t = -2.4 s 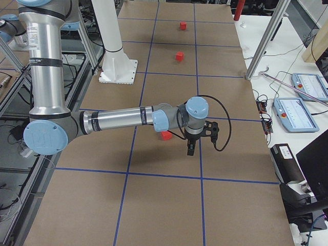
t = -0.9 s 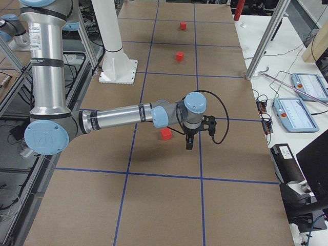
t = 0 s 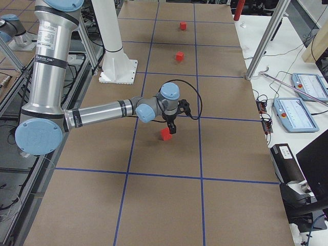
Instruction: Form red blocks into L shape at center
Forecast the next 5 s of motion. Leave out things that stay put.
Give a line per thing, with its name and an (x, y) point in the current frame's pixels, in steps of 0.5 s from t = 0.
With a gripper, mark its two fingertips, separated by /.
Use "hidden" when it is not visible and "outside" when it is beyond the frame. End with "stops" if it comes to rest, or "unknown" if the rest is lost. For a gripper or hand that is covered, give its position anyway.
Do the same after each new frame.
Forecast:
red block: (166, 134) (166, 134) (167, 130) (169, 120) (171, 110) (173, 99) (174, 88) (175, 76) (175, 72) stops
robot's left gripper: outside outside outside outside outside outside outside outside (190, 10)/(188, 12) (189, 23)/(186, 26) (188, 34)/(185, 38)
robot's right gripper: (167, 119)/(171, 132) (162, 122)/(168, 134) (163, 126)/(169, 137) (165, 130)/(169, 138) (168, 118)/(171, 124) (174, 85)/(174, 91) (174, 69)/(174, 75) (176, 70)/(175, 75) (175, 69)/(174, 74) (175, 68)/(174, 73) (175, 66)/(174, 73)

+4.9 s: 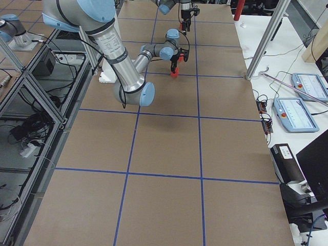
red block: (179, 56) hidden hidden hidden hidden hidden hidden (186, 66) hidden hidden hidden
robot's left gripper: (188, 31)/(185, 35) (186, 41)/(182, 45) (182, 50)/(179, 56) (182, 51)/(179, 57) (182, 54)/(180, 58) (184, 56)/(184, 60) (189, 64)/(190, 69) (188, 68)/(188, 72) (187, 68)/(187, 73) (186, 68)/(186, 73) (184, 69)/(184, 74)
robot's right gripper: (175, 67)/(174, 73) (177, 61)/(175, 70) (180, 72)/(179, 82) (180, 78)/(179, 88) (180, 80)/(179, 91) (179, 88)/(178, 99) (180, 96)/(178, 107) stops

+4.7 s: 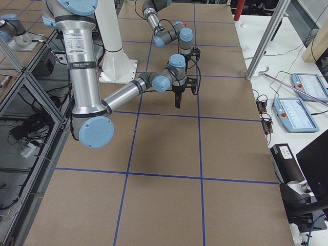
robot's left gripper: (185, 69)/(185, 73) (184, 69)/(183, 74) (184, 69)/(183, 74) (184, 69)/(183, 74) (184, 70)/(183, 74) (183, 69)/(183, 74) (183, 66)/(182, 74) (185, 59)/(184, 66) (187, 39)/(185, 45) (191, 21)/(190, 26) (190, 14)/(190, 18)

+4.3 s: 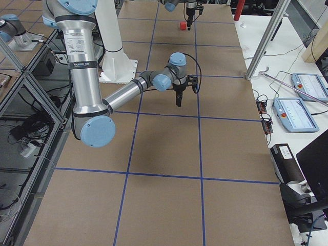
robot's left gripper: (191, 25)/(189, 30) (191, 15)/(191, 20) (187, 13)/(189, 18) (185, 13)/(188, 17) (185, 14)/(188, 18) (182, 19)/(185, 23) (181, 21)/(184, 25) (182, 22)/(184, 26) (184, 23)/(185, 26) (186, 25)/(190, 27) (181, 40)/(186, 42)

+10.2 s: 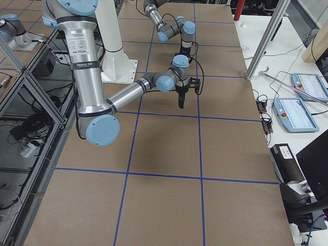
robot's left gripper: (179, 65)/(185, 66) (179, 65)/(185, 66) (177, 64)/(187, 66) (177, 62)/(188, 65) (175, 57)/(186, 60) (177, 49)/(187, 52) (176, 29)/(183, 32) (178, 9)/(181, 13) outside/(181, 1) outside outside
robot's right gripper: (183, 97)/(182, 108) (183, 97)/(182, 108) (183, 97)/(182, 108) (184, 98)/(182, 109) (184, 99)/(183, 109) (188, 98)/(187, 109) (194, 100)/(193, 112) (198, 112)/(198, 126) (197, 125)/(198, 141) (194, 130)/(196, 146) (192, 132)/(194, 148)

